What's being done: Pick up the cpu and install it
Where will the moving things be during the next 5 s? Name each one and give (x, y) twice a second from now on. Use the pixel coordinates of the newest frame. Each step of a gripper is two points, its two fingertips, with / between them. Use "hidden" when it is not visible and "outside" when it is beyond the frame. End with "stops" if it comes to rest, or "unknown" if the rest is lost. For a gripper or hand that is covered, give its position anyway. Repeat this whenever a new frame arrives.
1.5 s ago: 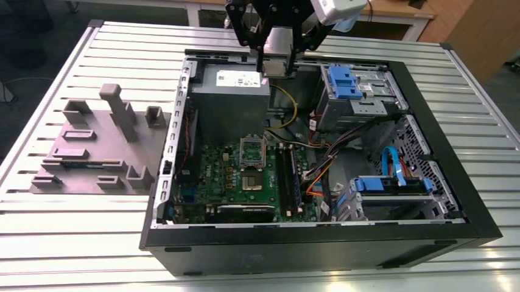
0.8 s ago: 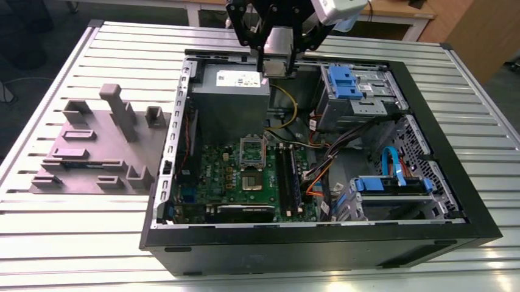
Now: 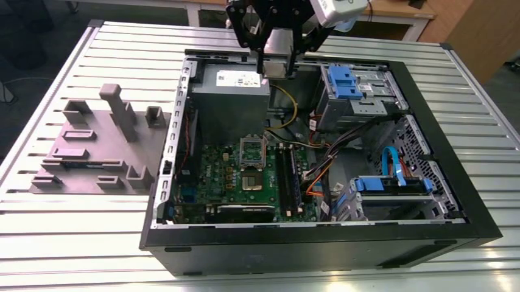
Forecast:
square silver CPU: (274, 71) (273, 74) (273, 77) (273, 79) (273, 80) (273, 81) (273, 82) (273, 82) (273, 83) (273, 85) (272, 88)
gripper: (287, 72)/(262, 71) (287, 75)/(261, 74) (286, 79)/(261, 78) (286, 81)/(261, 80) (286, 82)/(261, 81) (285, 83)/(261, 82) (285, 83)/(261, 82) (285, 83)/(261, 82) (285, 84)/(261, 83) (285, 88)/(261, 87) (285, 90)/(261, 89)

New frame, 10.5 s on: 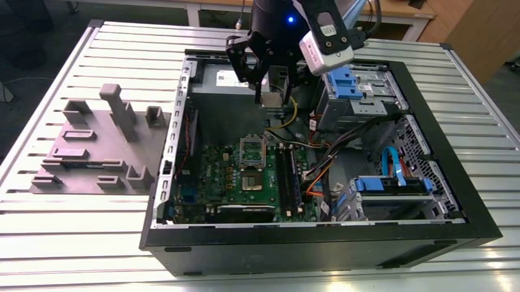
square silver CPU: (271, 100) (271, 101) (271, 101) (271, 102) (271, 103) (271, 103) (271, 104) (271, 109) (270, 115) (270, 121) (270, 126)
gripper: (284, 101)/(260, 101) (284, 102)/(260, 101) (284, 102)/(260, 102) (284, 103)/(260, 102) (283, 104)/(260, 103) (283, 104)/(260, 104) (283, 105)/(260, 104) (283, 108)/(260, 107) (283, 116)/(260, 116) (283, 123)/(259, 122) (282, 127)/(259, 127)

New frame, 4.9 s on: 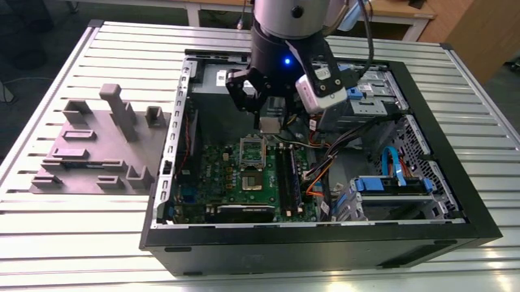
square silver CPU: (270, 125) (269, 129) (268, 133) (268, 137) (267, 141) (266, 144) (266, 147) stops
gripper: (282, 126)/(259, 126) (282, 131)/(259, 130) (281, 135)/(259, 134) (280, 138)/(258, 138) (280, 141)/(258, 141) (278, 145)/(257, 145) (278, 148)/(256, 148) stops

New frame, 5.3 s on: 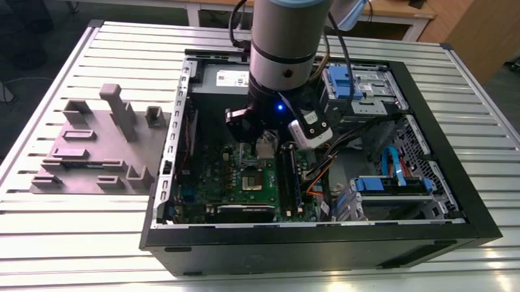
square silver CPU: (265, 151) (264, 156) (262, 161) (260, 165) (259, 167) (258, 168) (258, 168) (257, 169) (255, 171) (253, 174) (252, 177)
gripper: (277, 151)/(256, 152) (276, 155)/(256, 156) (274, 162)/(254, 163) (272, 166)/(252, 167) (271, 168)/(251, 169) (271, 169)/(251, 170) (271, 169)/(251, 170) (270, 170)/(250, 170) (267, 172)/(247, 172) (266, 176)/(246, 176) (264, 178)/(244, 178)

